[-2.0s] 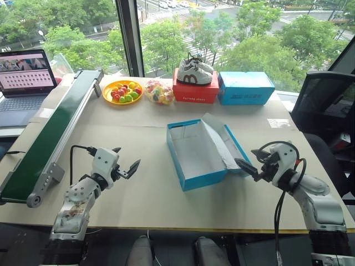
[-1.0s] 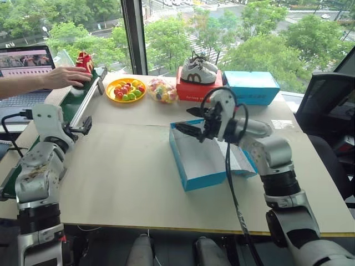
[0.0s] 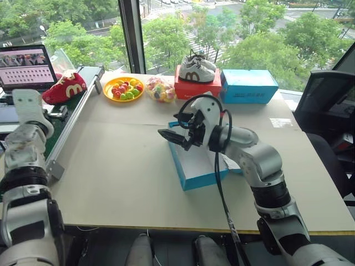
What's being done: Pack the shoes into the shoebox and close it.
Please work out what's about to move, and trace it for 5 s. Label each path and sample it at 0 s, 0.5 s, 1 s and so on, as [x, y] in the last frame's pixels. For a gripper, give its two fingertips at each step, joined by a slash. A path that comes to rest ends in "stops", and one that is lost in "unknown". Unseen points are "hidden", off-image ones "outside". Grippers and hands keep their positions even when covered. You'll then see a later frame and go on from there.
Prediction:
red shoe: [65, 90] [60, 102] [50, 119] [60, 112] [82, 86] [170, 93] [182, 96] [199, 103] [193, 100] [197, 94] [197, 134]
left gripper: [34, 105]/[65, 106] [32, 109]/[62, 111] [34, 123]/[55, 130] [50, 118]/[63, 123] [77, 93]/[84, 96] [166, 98]/[172, 100] [179, 100]/[185, 102] [195, 106]/[201, 109] [192, 105]/[198, 108] [175, 109]/[189, 112] [157, 116]/[173, 124]
right gripper: [173, 115]/[158, 131] [171, 118]/[156, 134] [173, 119]/[158, 134] [178, 118]/[162, 133] [185, 113]/[169, 128] [202, 96]/[195, 97] [205, 101]/[197, 102] [202, 98]/[194, 99] [199, 98]/[193, 100] [203, 91]/[198, 92] [200, 128]/[196, 131]

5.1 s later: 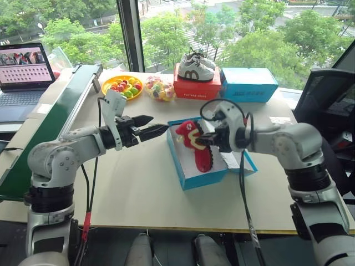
red shoe: [197, 145] [197, 149] [196, 151] [197, 151] [197, 151] [197, 151] [197, 151] [197, 151] [200, 152] stops
red shoe: hidden hidden hidden hidden hidden [72, 78] [59, 94] [50, 112] [41, 126] [47, 124] [60, 117]
blue shoebox with hinged lid: [200, 152] [201, 152] [201, 152] [201, 152] [201, 152] [201, 152] [201, 152] [202, 153] [204, 153] [207, 153] [204, 153]
left gripper: [154, 117]/[169, 126] [154, 115]/[170, 124] [149, 112]/[166, 121] [129, 107]/[148, 114] [68, 119]/[94, 121] [30, 132]/[57, 129] [18, 139]/[45, 135] [11, 139]/[38, 136] [20, 141]/[42, 141] [34, 141]/[45, 141] [46, 135]/[57, 134]
right gripper: [199, 137]/[196, 141] [197, 142]/[194, 147] [193, 136]/[188, 143] [187, 100]/[172, 116] [183, 114]/[179, 120] [178, 114]/[173, 119] [173, 115]/[164, 132] [175, 116]/[165, 135] [179, 116]/[169, 134] [182, 115]/[170, 132] [182, 113]/[171, 129]

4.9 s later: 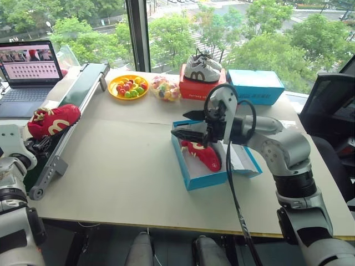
red shoe: [53, 121] [88, 101] [123, 82] [156, 72] [169, 79] [179, 83] [185, 89] [195, 116] [204, 144] [204, 141] [199, 153]
left gripper: [40, 139]/[50, 138] [72, 119]/[83, 120] [105, 100]/[116, 101] [134, 92]/[146, 94] [148, 99]/[160, 101] [156, 103]/[168, 105] [157, 107]/[169, 111] [146, 119]/[159, 129] [135, 131]/[149, 147] [133, 135]/[148, 150] [131, 136]/[147, 151]
right gripper: [183, 115]/[171, 132] [180, 107]/[171, 117] [178, 99]/[170, 103] [190, 87]/[183, 88] [198, 75]/[191, 77] [199, 77]/[193, 78] [202, 86]/[197, 88] [207, 111]/[203, 114] [212, 135]/[209, 140] [212, 129]/[209, 133] [207, 142]/[204, 147]

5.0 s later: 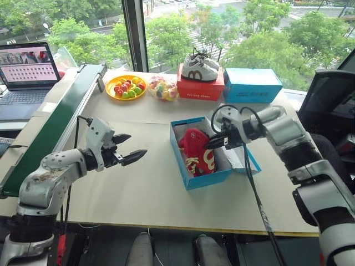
red shoe: [198, 152] [198, 152] [198, 152] [197, 152] [195, 152] [196, 152] [200, 152] [203, 152] [207, 153] [203, 152] [202, 151]
red shoe: [199, 153] [195, 156] [196, 154] [194, 154] [191, 154] [193, 154] [196, 156] [196, 158] [200, 159] [196, 157] [195, 157]
left gripper: [131, 136]/[147, 151] [130, 138]/[147, 152] [134, 135]/[150, 150] [138, 134]/[153, 151] [133, 136]/[148, 154] [132, 135]/[147, 153] [135, 134]/[150, 152] [141, 132]/[155, 151] [150, 131]/[161, 150] [163, 134]/[171, 155] [162, 133]/[169, 154]
right gripper: [207, 142]/[204, 147] [201, 147]/[197, 155] [201, 100]/[196, 119] [204, 134]/[201, 137] [187, 139]/[185, 143] [187, 149]/[187, 153] [189, 153]/[189, 157] [189, 152]/[187, 156] [220, 131]/[217, 135] [252, 165]/[248, 167] [254, 161]/[250, 163]

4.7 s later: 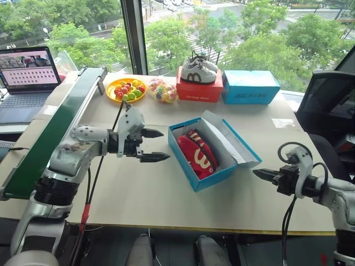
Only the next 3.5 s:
left gripper: [164, 135]/[171, 156] [160, 131]/[168, 153] [157, 128]/[164, 150] [156, 125]/[163, 148] [152, 132]/[163, 153] [151, 139]/[164, 158] [151, 138]/[165, 156] [150, 137]/[165, 154]
right gripper: [256, 170]/[252, 171] [252, 155]/[249, 157] [248, 141]/[245, 142] [238, 114]/[234, 115] [200, 126]/[196, 128] [184, 134]/[180, 136] [230, 133]/[220, 137] [287, 136]/[267, 142]

